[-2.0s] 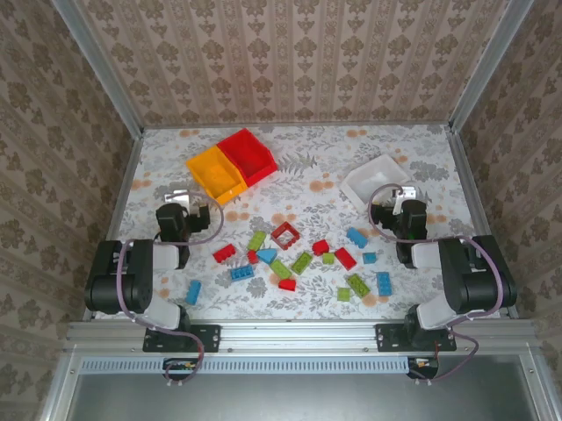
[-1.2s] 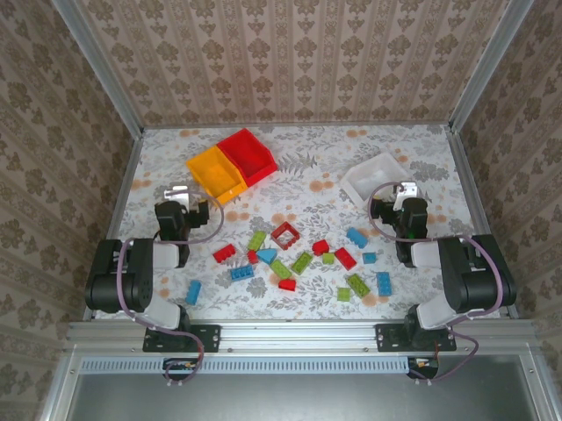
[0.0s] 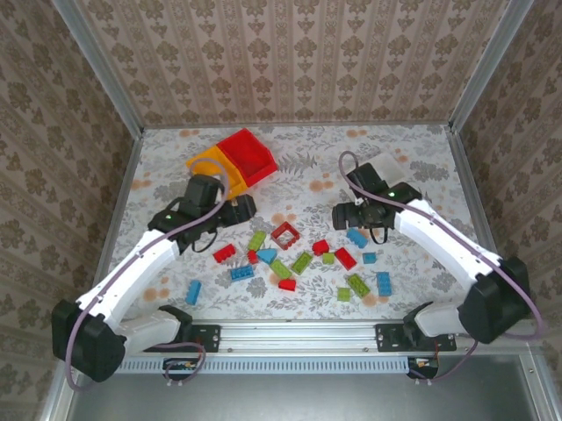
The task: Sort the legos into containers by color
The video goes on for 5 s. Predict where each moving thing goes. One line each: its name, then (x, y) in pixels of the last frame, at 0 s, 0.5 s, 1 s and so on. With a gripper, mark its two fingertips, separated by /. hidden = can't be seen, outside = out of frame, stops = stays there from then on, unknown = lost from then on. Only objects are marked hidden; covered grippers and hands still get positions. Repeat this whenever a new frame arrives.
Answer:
yellow bin: (216, 175) (216, 175) (216, 175) (216, 175) (216, 175) (216, 175) (216, 175) (221, 176) (233, 181) (245, 186) (252, 189)
red bin: (248, 157) (248, 157) (248, 157) (248, 157) (248, 157) (248, 157) (248, 157) (253, 161) (268, 172) (283, 182) (292, 189)
white bin: (375, 182) (375, 182) (375, 182) (375, 182) (375, 182) (374, 181) (374, 180) (368, 181) (355, 183) (342, 185) (334, 187)
blue lego brick: (357, 237) (357, 237) (357, 238) (354, 219) (373, 175) (372, 179) (370, 184) (365, 188) (352, 191) (339, 194) (331, 196)
robot's left gripper: (221, 214)/(249, 206) (245, 213)/(270, 211) (247, 214)/(271, 211) (247, 210)/(270, 208) (254, 187)/(278, 184) (229, 192)/(254, 186) (186, 200)/(207, 185) (197, 193)/(210, 185) (205, 194)/(208, 193) (232, 198)/(235, 198) (227, 200)/(240, 200)
robot's right gripper: (341, 220)/(371, 218) (352, 237)/(373, 232) (350, 238)/(362, 236) (351, 216)/(355, 216) (372, 169)/(376, 170) (367, 168)/(384, 173) (380, 183)/(400, 197) (379, 189)/(390, 197) (376, 186)/(381, 188) (351, 185)/(354, 186) (344, 188)/(358, 189)

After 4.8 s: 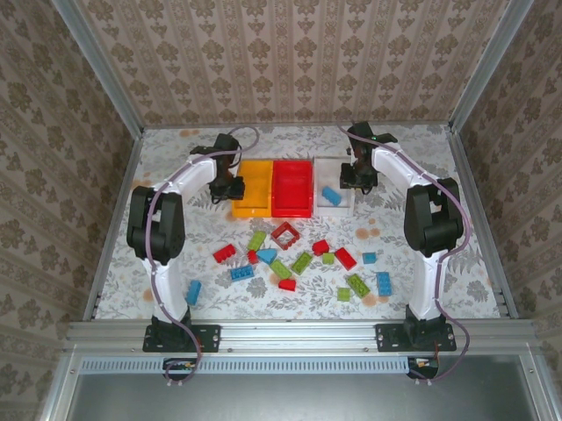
red square lego frame: (284, 235) (284, 235) (284, 235) (284, 235) (286, 234) (264, 210) (258, 204) (251, 199) (250, 199) (249, 199) hidden
robot's left gripper: (232, 199)/(237, 199) (223, 197)/(241, 196) (262, 229)/(279, 235) (272, 227)/(282, 232) (278, 231)/(281, 232) (254, 206)/(257, 206) (243, 190)/(245, 190) (242, 195)/(251, 196) (240, 191)/(255, 191) (257, 218)/(273, 219) (261, 222)/(276, 223)
robot's right gripper: (346, 187)/(355, 188) (347, 180)/(363, 181) (317, 234)/(333, 231) (316, 234)/(331, 231) (316, 234)/(330, 231) (312, 224)/(325, 221) (292, 216)/(305, 212) (292, 219)/(306, 214) (323, 245)/(341, 240) (343, 275)/(366, 271) (346, 282)/(366, 279)

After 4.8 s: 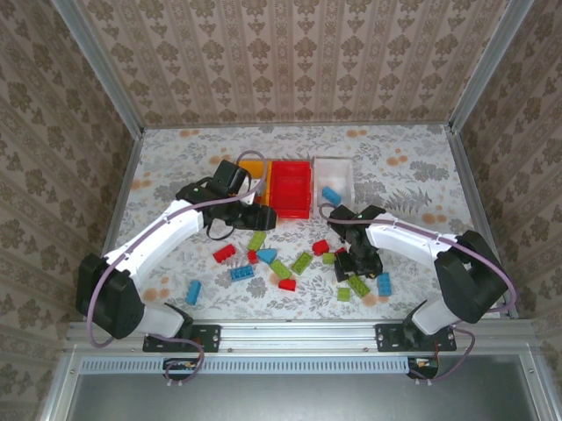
long green lego brick: (357, 285) (347, 264) (336, 243) (321, 223) (304, 205) hidden hidden (297, 198) stops
long red lego brick: (224, 253) (224, 253) (224, 253) (224, 253) (224, 253) (224, 253) (225, 253) (226, 253) (240, 200) (251, 181) (258, 184)
robot's left gripper: (259, 223)/(274, 223) (264, 221)/(279, 222) (265, 217)/(280, 218) (249, 201)/(265, 202) (228, 221)/(246, 220) (206, 247)/(230, 243) (211, 252)/(234, 255) (224, 253)/(231, 254) (239, 196)/(246, 196) (250, 178)/(257, 177) (249, 182)/(264, 178)
robot's right gripper: (345, 279)/(366, 276) (348, 282)/(363, 280) (349, 264)/(359, 262) (291, 190)/(301, 190) (283, 186)/(297, 187) (271, 195)/(291, 192) (272, 242)/(290, 234) (271, 240)/(287, 234) (280, 196)/(297, 193) (284, 173)/(302, 173) (305, 194)/(324, 194)

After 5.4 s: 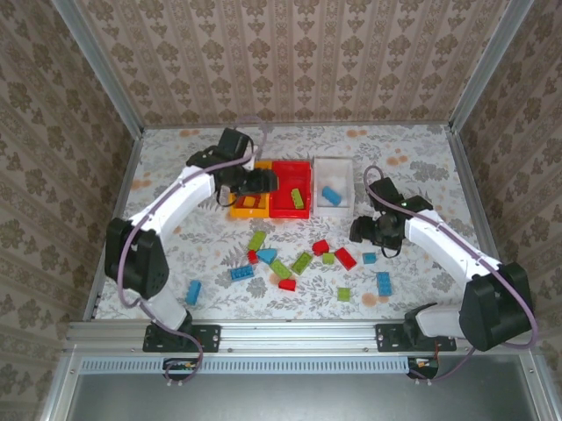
small square blue lego: (369, 258) (369, 258) (370, 255) (334, 198) (324, 201) hidden hidden hidden hidden (324, 200) (324, 200)
long green lego brick: (256, 240) (256, 240) (256, 240) (256, 240) (256, 240) (256, 240) (256, 240) hidden hidden (281, 194) hidden
robot's left gripper: (256, 189)/(274, 187) (279, 217)/(294, 220) (283, 215)/(298, 218) (274, 208)/(290, 211) (255, 231)/(274, 235) (245, 242)/(264, 246) (252, 240)/(260, 242) (272, 191)/(280, 192) (278, 198)/(292, 199) (285, 191)/(299, 191) (292, 218)/(306, 220)
robot's right gripper: (356, 237)/(379, 242) (359, 256)/(378, 259) (364, 256)/(374, 257) (326, 196)/(335, 196) (321, 195)/(337, 197) (310, 195)/(329, 195) (312, 213)/(329, 213) (313, 197)/(330, 198) (319, 197)/(337, 199) (341, 211)/(360, 214) (371, 273)/(394, 278)

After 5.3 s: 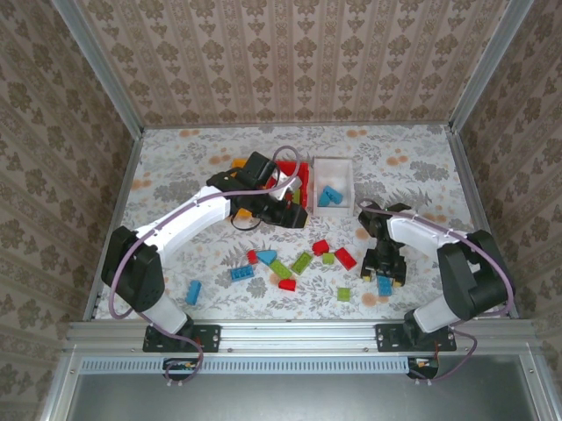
wide blue studded lego brick: (384, 283) (375, 277) (343, 193) (336, 180) hidden hidden hidden hidden hidden hidden hidden
small red lego brick: (252, 256) (252, 256) (252, 256) (252, 256) (252, 256) (252, 256) (252, 258) (251, 250) (246, 201) (245, 185) (245, 179)
robot's left gripper: (293, 222)/(306, 224) (293, 218)/(306, 220) (276, 196)/(292, 198) (247, 206)/(265, 205) (226, 240)/(244, 236) (238, 252)/(256, 247) (246, 255)/(258, 252) (248, 251)/(254, 250) (242, 199)/(248, 198) (242, 173)/(249, 172) (236, 171)/(251, 170)
robot's right gripper: (371, 280)/(393, 285) (371, 274)/(380, 276) (340, 189)/(349, 191) (330, 174)/(344, 175) (316, 174)/(334, 174) (295, 226)/(312, 223) (290, 230)/(305, 227) (287, 229)/(302, 226) (284, 221)/(297, 219) (272, 196)/(285, 196) (280, 196)/(295, 195)

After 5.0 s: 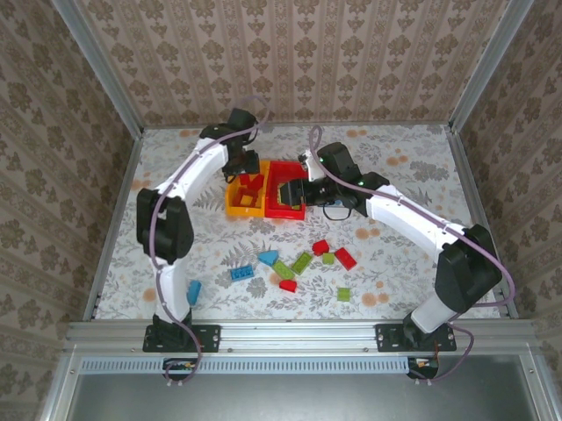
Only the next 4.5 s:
narrow blue lego brick: (193, 292) (193, 292) (193, 292) (193, 292) (205, 282) (267, 222) (318, 176) (327, 182) stops
robot's left gripper: (236, 172)/(252, 170) (202, 226)/(223, 221) (179, 288)/(203, 277) (186, 294)/(205, 285) (201, 284)/(207, 281) (250, 196)/(257, 194) (321, 170)/(328, 170) (324, 171)/(337, 172) (313, 166)/(329, 166) (253, 225)/(270, 226)
robot's right gripper: (280, 196)/(295, 195) (271, 225)/(286, 217) (255, 244)/(269, 232) (254, 246)/(268, 234) (255, 245)/(269, 233) (311, 187)/(330, 186) (346, 182)/(366, 189) (348, 184)/(368, 191) (346, 198)/(366, 202) (317, 249)/(339, 242)

